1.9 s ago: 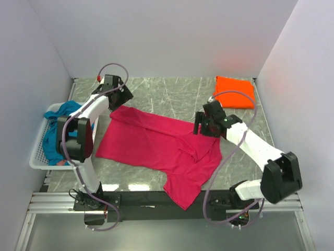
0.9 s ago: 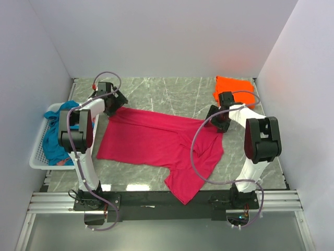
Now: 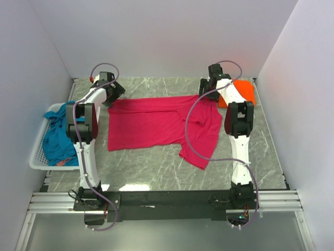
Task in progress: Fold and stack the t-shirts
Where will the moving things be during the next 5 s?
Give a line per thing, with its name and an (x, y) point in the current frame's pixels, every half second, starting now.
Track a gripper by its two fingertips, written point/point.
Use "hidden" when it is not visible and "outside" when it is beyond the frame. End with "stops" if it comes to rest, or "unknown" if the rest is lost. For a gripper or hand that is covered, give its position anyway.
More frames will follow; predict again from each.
robot's left gripper: (112, 105)/(123, 94) (111, 96)/(122, 85) (120, 138)/(134, 128) (113, 153)/(123, 141) (111, 147)/(113, 144) (112, 145)/(112, 145) stops
robot's right gripper: (200, 99)/(210, 101) (204, 91)/(217, 93) (207, 120)/(220, 125) (206, 120)/(219, 124) (206, 122)/(218, 126) (195, 141)/(207, 142) (191, 171)/(202, 169) (191, 166)/(202, 164) (193, 167)/(203, 165) (201, 170)/(201, 170) (204, 164)/(204, 164)

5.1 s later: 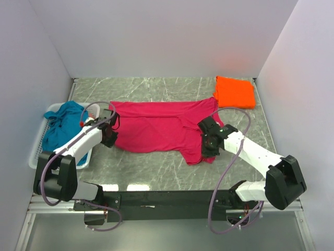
crimson t-shirt: (169, 128) (167, 123) (167, 120) stops
robot's left gripper: (113, 143)/(113, 143) (112, 131)/(112, 131) (110, 127)/(110, 127) (112, 121)/(112, 121) (111, 120)/(112, 118) (115, 118)/(124, 104) (121, 120)/(131, 106) (120, 121)/(131, 108) (119, 122)/(130, 109) (119, 118)/(130, 105) (118, 118)/(129, 106)
robot's right gripper: (205, 157)/(205, 157) (207, 134)/(207, 134) (209, 120)/(209, 120) (206, 105)/(206, 105) (201, 100)/(201, 100) (191, 110)/(204, 110) (182, 114)/(194, 117) (179, 113)/(190, 117) (168, 89)/(180, 92) (180, 112)/(193, 115) (171, 102)/(183, 106)

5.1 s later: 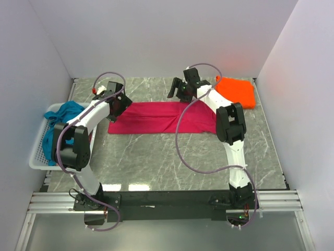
crimson t-shirt: (166, 118) (166, 118) (160, 122) (155, 129) (155, 133) (155, 133) (155, 133) (155, 133) (155, 133) (155, 133) (155, 130)
robot's left gripper: (117, 118)/(129, 106) (123, 108)/(135, 98) (125, 129)/(138, 119) (147, 162)/(161, 154) (150, 167)/(166, 159) (126, 170)/(140, 158) (123, 176)/(129, 171) (129, 175)/(129, 175) (127, 179)/(127, 179) (127, 180)/(127, 180) (129, 165)/(129, 165)
robot's right gripper: (168, 98)/(179, 102) (184, 112)/(197, 117) (180, 108)/(192, 112) (151, 96)/(160, 100) (151, 90)/(161, 95) (161, 89)/(174, 92) (173, 122)/(186, 124) (174, 144)/(188, 143) (164, 186)/(176, 178) (166, 184)/(171, 181) (168, 170)/(168, 170)

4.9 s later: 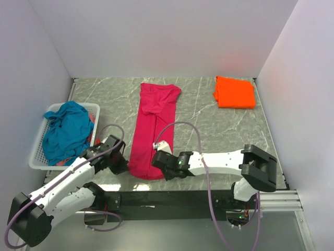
crimson t-shirt: (155, 131) (155, 123) (156, 116) (156, 115) (156, 115) (156, 113) (156, 110) (159, 105) stops
robot's left gripper: (128, 168)/(128, 168) (133, 134)/(133, 134) (135, 118)/(135, 118) (138, 115)/(139, 115) (129, 116)/(142, 106) (117, 141)/(131, 130) (116, 146)/(129, 134) (119, 145)/(132, 133) (132, 134)/(143, 125) (134, 135)/(142, 129) (140, 132)/(142, 131)
robot's right gripper: (167, 173)/(167, 173) (168, 138)/(168, 138) (169, 125)/(169, 125) (169, 120)/(169, 120) (165, 115)/(176, 115) (147, 125)/(158, 123) (148, 110)/(159, 111) (154, 97)/(165, 101) (169, 104)/(180, 107) (171, 122)/(182, 124) (172, 130)/(178, 132)

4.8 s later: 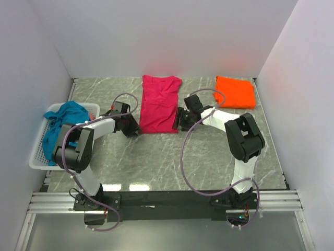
crimson t-shirt: (159, 105) (159, 105) (161, 121) (160, 119) (160, 116) (160, 113) (160, 113) (160, 113) (160, 113) (167, 112) (202, 96)
robot's left gripper: (137, 134)/(142, 131) (142, 130)/(142, 130) (141, 159)/(141, 159) (137, 139)/(137, 139) (136, 106)/(136, 106) (139, 97)/(139, 97) (132, 98)/(145, 89) (127, 114)/(140, 105) (122, 121)/(136, 111) (119, 120)/(132, 109) (112, 121)/(127, 111)
robot's right gripper: (173, 128)/(181, 130) (174, 133)/(174, 133) (181, 158)/(181, 158) (185, 137)/(185, 137) (182, 108)/(182, 108) (180, 97)/(180, 97) (176, 93)/(186, 97) (172, 107)/(183, 110) (172, 114)/(175, 115) (180, 110)/(180, 110) (211, 86)/(211, 86)

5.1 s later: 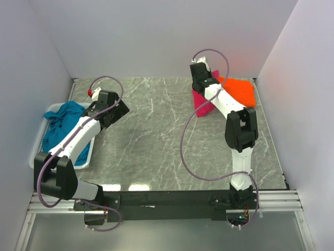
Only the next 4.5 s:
crimson t-shirt: (208, 94) (222, 87) (228, 79) (232, 87) (233, 83) (231, 81) (230, 86) (233, 88) stops
robot's left gripper: (112, 121)/(126, 110) (109, 119)/(124, 108) (109, 118)/(123, 108) (109, 119)/(123, 108) (109, 119)/(124, 108) (110, 117)/(124, 106) (110, 117)/(124, 106) (110, 118)/(124, 108) (110, 118)/(124, 108) (108, 113)/(123, 102)
robot's right gripper: (214, 85)/(214, 85) (227, 77)/(227, 77) (237, 68)/(237, 68) (241, 87)/(241, 87) (239, 79)/(239, 79) (228, 73)/(228, 73) (233, 79)/(233, 79) (247, 83)/(247, 83) (243, 87)/(255, 93) (251, 79)/(264, 87)

